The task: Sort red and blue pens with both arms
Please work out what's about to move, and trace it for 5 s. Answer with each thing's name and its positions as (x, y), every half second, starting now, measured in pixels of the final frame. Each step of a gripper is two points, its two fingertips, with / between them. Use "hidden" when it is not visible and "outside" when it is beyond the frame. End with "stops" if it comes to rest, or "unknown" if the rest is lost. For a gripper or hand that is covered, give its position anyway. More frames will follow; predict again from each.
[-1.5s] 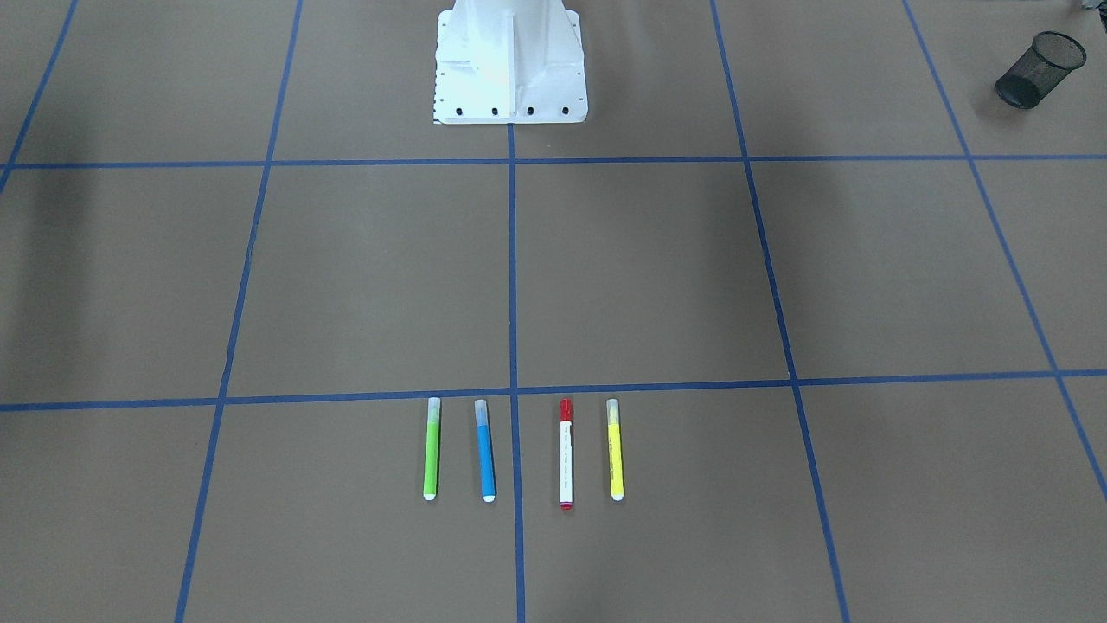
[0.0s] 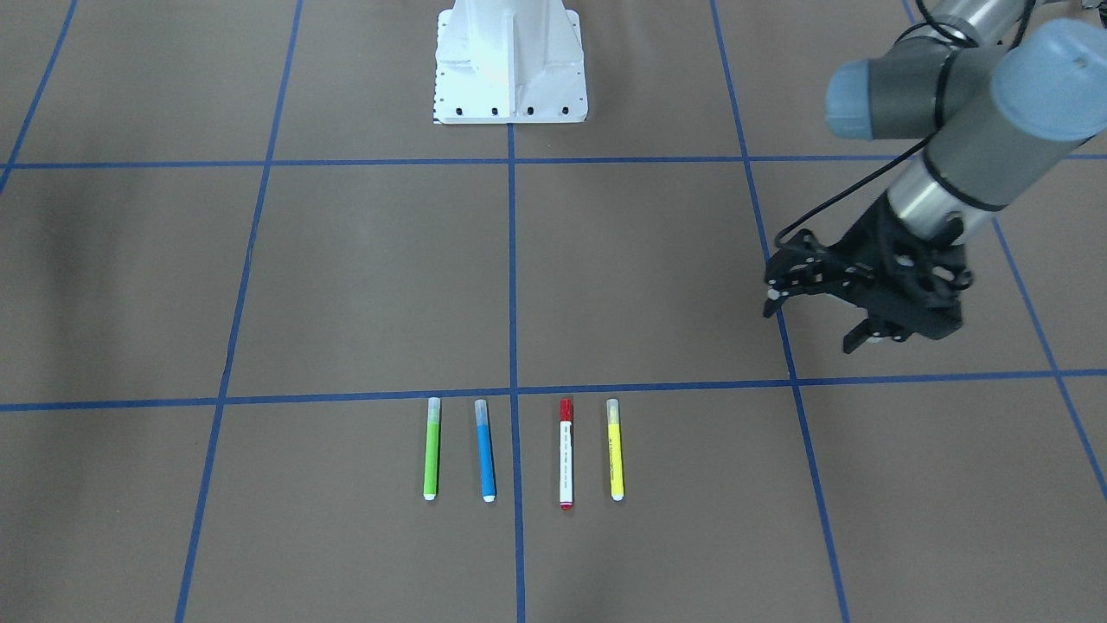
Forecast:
red and white marker: (566, 453) (566, 453) (565, 453) (565, 453) (564, 453) (564, 453) (565, 453) (563, 449) (559, 442) (560, 432) (643, 387)
robot's left gripper: (817, 347)/(743, 316) (685, 387)/(615, 369) (613, 420)/(546, 409) (596, 433)/(538, 426) (575, 427)/(543, 423) (577, 424)/(550, 420) (583, 421)/(557, 417) (578, 416)/(564, 413) (567, 407)/(555, 405) (570, 394)/(557, 391) (648, 347)/(634, 344)

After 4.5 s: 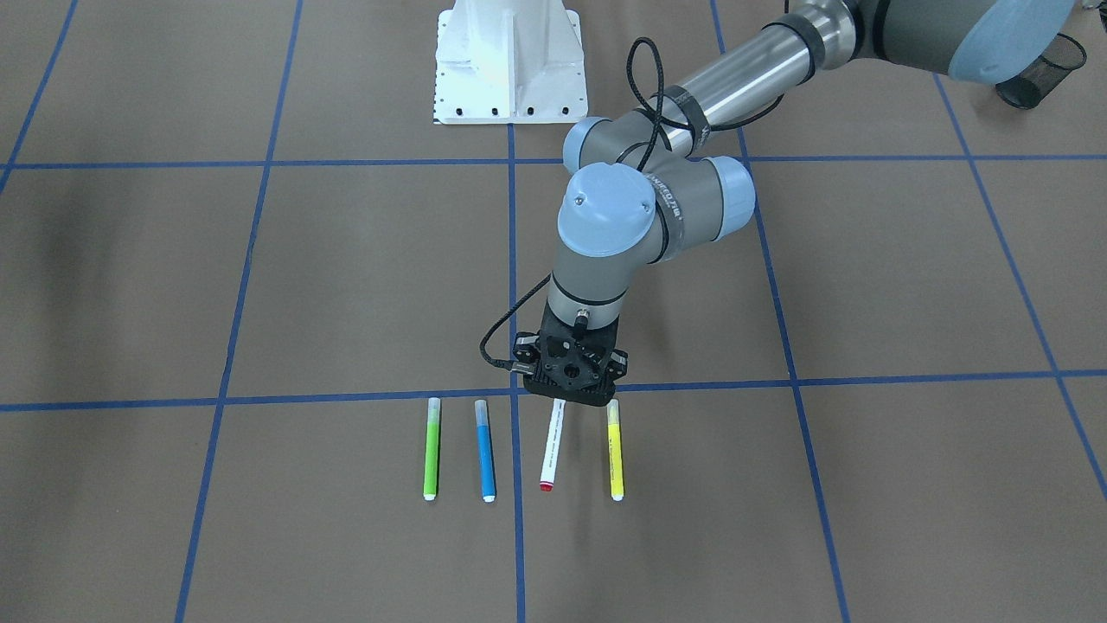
red and white marker: (555, 434) (639, 389) (770, 326) (907, 259) (1033, 199) hidden hidden hidden hidden (1055, 14) (1056, 18)
robot's left gripper: (567, 395)/(555, 392) (640, 351)/(627, 348) (785, 257)/(769, 255) (967, 182)/(949, 181) outside outside outside outside outside outside outside

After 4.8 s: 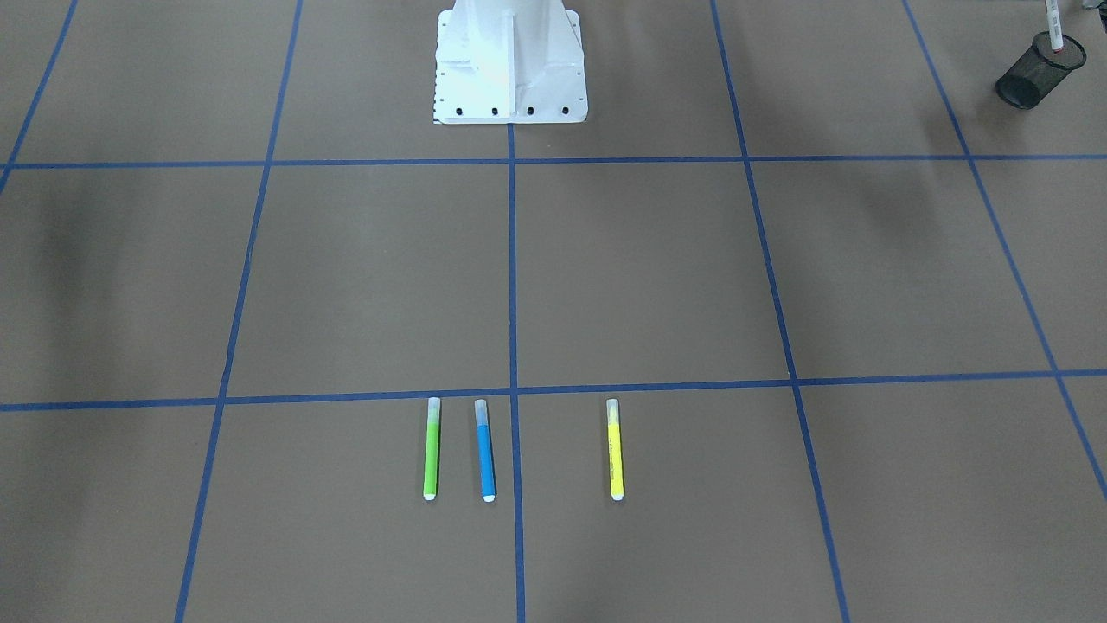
red and white marker: (1053, 16) (1058, 20) (1050, 43) (1043, 62) stops
robot's right gripper: outside outside outside outside outside outside outside (115, 340)/(40, 340) (328, 336)/(259, 332) (443, 381)/(374, 377) (498, 400)/(431, 397)

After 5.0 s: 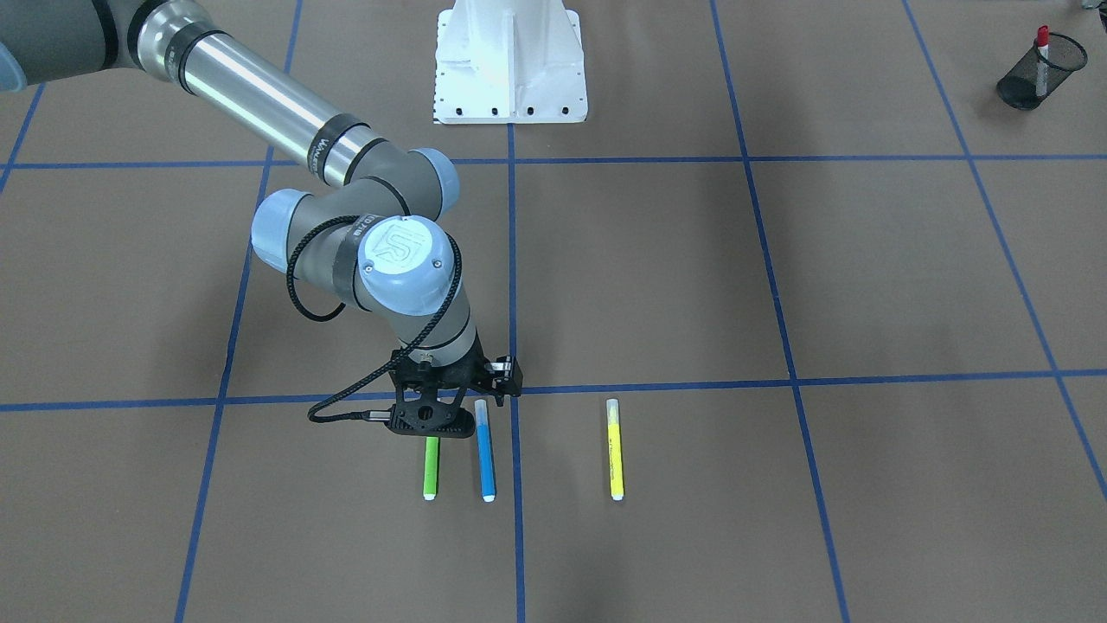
robot's right gripper: (499, 399)/(433, 396) (500, 399)/(453, 398) (495, 405)/(462, 405) (494, 405)/(468, 405) (494, 408)/(483, 408) (503, 415)/(491, 416) (428, 396)/(415, 396) (211, 396)/(197, 397) outside outside outside

